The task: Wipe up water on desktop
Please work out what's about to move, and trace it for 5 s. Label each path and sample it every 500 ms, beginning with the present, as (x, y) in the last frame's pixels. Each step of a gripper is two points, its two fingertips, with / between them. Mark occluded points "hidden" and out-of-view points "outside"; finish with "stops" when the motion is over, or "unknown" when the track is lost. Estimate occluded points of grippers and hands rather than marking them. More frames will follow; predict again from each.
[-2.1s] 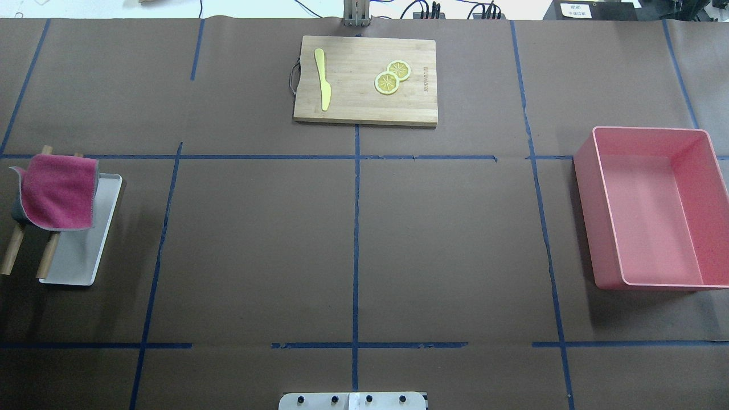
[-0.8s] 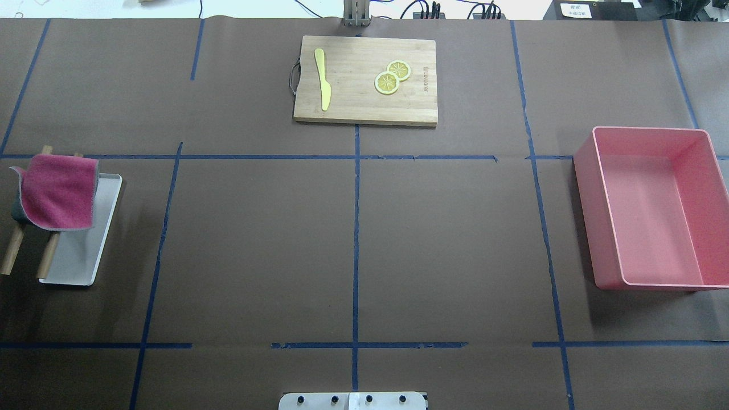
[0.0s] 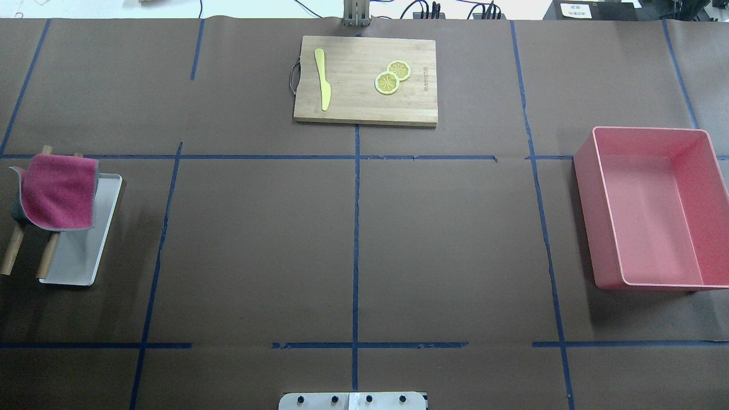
pink and grey cloth: (56, 192) (56, 192) (56, 192) (56, 191) (55, 189) (57, 181) (83, 152) (146, 126) (229, 135) (286, 136) (315, 132)
robot's left gripper: outside outside/(8, 175) outside/(38, 189) (19, 183)/(46, 183) (32, 181)/(38, 181) (30, 175)/(33, 175) (54, 145)/(57, 144) (120, 118)/(122, 117) (214, 129)/(216, 127) (271, 125)/(273, 123) (301, 115)/(303, 112)
robot's right gripper: outside outside outside outside outside outside outside outside (641, 133)/(667, 103) (495, 133)/(522, 101) (393, 160)/(422, 121)

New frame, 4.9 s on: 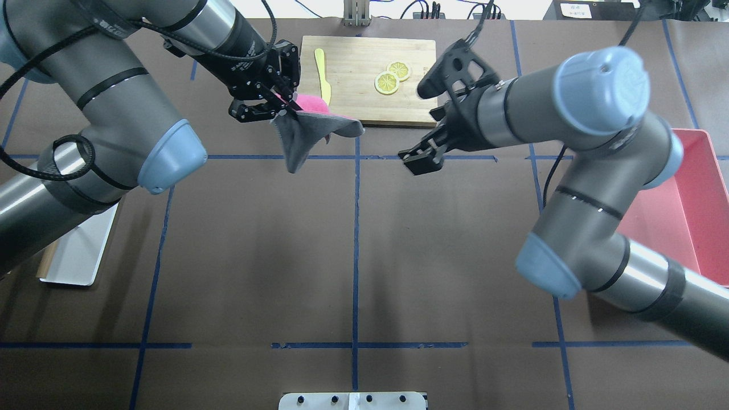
pink and grey cloth: (311, 130) (331, 140) (345, 149) (352, 156) (375, 166) (397, 176) (417, 182) (442, 188) (447, 202) (435, 228) (389, 242)
robot's left gripper: (294, 115)/(296, 113) (321, 123)/(323, 121) (333, 133)/(335, 131) (334, 138)/(337, 134) (315, 148)/(336, 126) (223, 144)/(266, 119) (114, 122)/(163, 122) outside/(1, 137) outside outside outside
robot's right gripper: (404, 155)/(433, 117) (369, 172)/(398, 132) (362, 173)/(386, 138) (370, 158)/(373, 153) (378, 158)/(378, 158) (419, 162)/(420, 161) (446, 172)/(446, 172) (468, 183)/(468, 183) (478, 191)/(478, 191) (452, 227)/(453, 227) (379, 231)/(379, 231)

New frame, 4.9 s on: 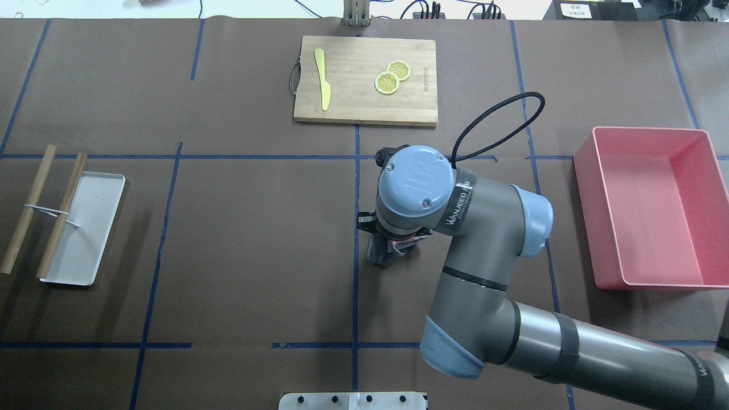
pink and grey cloth: (392, 243) (379, 238) (413, 242) (453, 247) (443, 250) (386, 240) (427, 197) (528, 164) (638, 151) (692, 165) (665, 196)
robot's right gripper: (391, 233)/(392, 233) (388, 234)/(388, 234) (475, 243)/(475, 243) (518, 243)/(519, 243) (435, 238)/(435, 238) (392, 228)/(393, 228) (435, 194)/(436, 194) (546, 147)/(546, 147) (679, 142)/(680, 142) outside outside

